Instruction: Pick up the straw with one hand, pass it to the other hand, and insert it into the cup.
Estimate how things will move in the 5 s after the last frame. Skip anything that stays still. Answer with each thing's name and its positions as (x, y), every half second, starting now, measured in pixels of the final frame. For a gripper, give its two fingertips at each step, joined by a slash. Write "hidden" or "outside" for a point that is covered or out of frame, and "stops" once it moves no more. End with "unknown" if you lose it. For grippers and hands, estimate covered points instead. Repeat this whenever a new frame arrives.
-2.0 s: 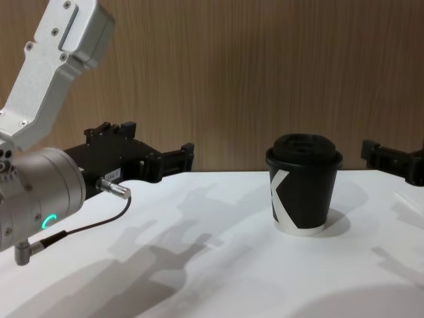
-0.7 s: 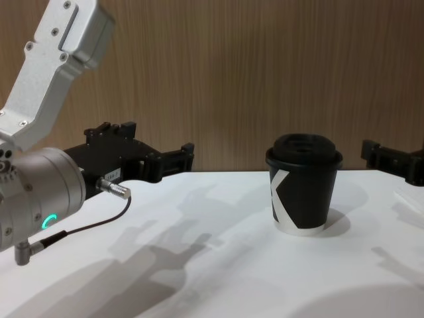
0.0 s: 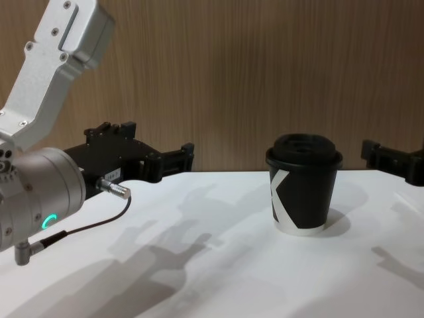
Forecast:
right gripper: (366, 149)/(423, 143) (387, 158)/(423, 152) (410, 188)/(423, 178) outside outside outside outside outside outside outside outside

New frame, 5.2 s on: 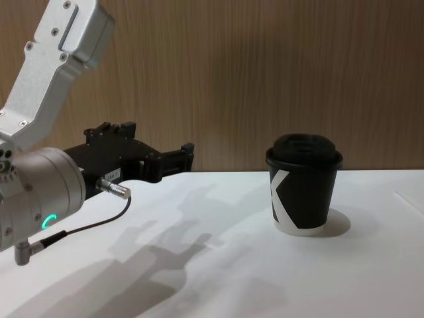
white straw: (416, 206) (414, 209) (413, 194) (411, 154) (410, 114) (399, 68) (397, 43) (397, 23) (399, 17) stops
left gripper: (189, 150)/(131, 128) (189, 150)/(131, 128) (189, 150)/(131, 128) (189, 150)/(131, 128) (189, 150)/(131, 128) (189, 150)/(131, 128) (190, 149)/(131, 126) (191, 147)/(132, 124) (200, 112)/(142, 96) (211, 68)/(153, 61) (237, 11)/(178, 14)

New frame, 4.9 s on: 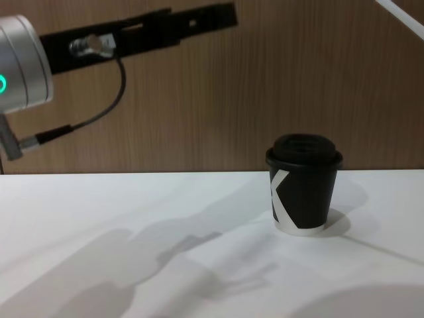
white straw: (401, 15) (401, 15) (401, 15) (401, 15) (401, 15) (404, 15) (408, 14) (410, 13) (417, 7) (419, 3) (416, 3)
left gripper: (232, 14)/(167, 17) (255, 0)/(225, 1) (311, 0)/(280, 1) (341, 0)/(312, 2) (346, 0)/(323, 0) outside outside outside outside outside outside

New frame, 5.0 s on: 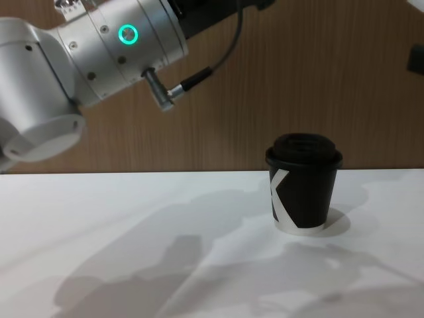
white straw: (416, 3) (400, 7) (315, 32) (292, 22) (283, 26) (283, 34) (286, 42) (288, 48) (292, 51) (296, 53) (297, 56)
left gripper: outside outside outside outside outside outside (288, 0)/(284, 0) (289, 0)/(286, 0) (293, 0)/(289, 0) (296, 0)/(292, 0) (299, 0)/(294, 1)

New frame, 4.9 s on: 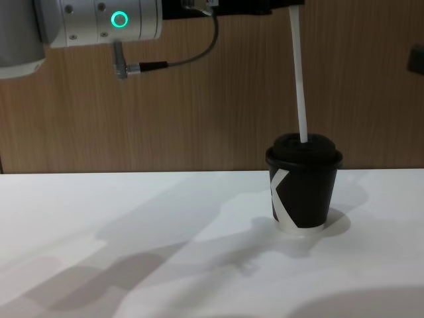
white straw: (297, 55) (296, 61) (296, 70) (297, 77) (299, 96) (297, 122) (300, 136) stops
left gripper: (299, 0)/(294, 0) (299, 1)/(294, 3) (299, 11)/(294, 13) (300, 18)/(295, 19) (302, 40)/(297, 41) (313, 51)/(296, 50) (325, 56)/(290, 52) (326, 61)/(282, 55) (314, 63)/(269, 57) (306, 64)/(259, 58) (301, 65)/(252, 59)
right gripper: (412, 58)/(423, 61) (412, 58)/(423, 61) (412, 58)/(423, 61) (412, 58)/(423, 61) (412, 58)/(423, 61) (412, 58)/(423, 61) (412, 58)/(423, 61) (412, 57)/(423, 59) (403, 54)/(423, 57) (393, 49)/(423, 52) (385, 44)/(423, 49)

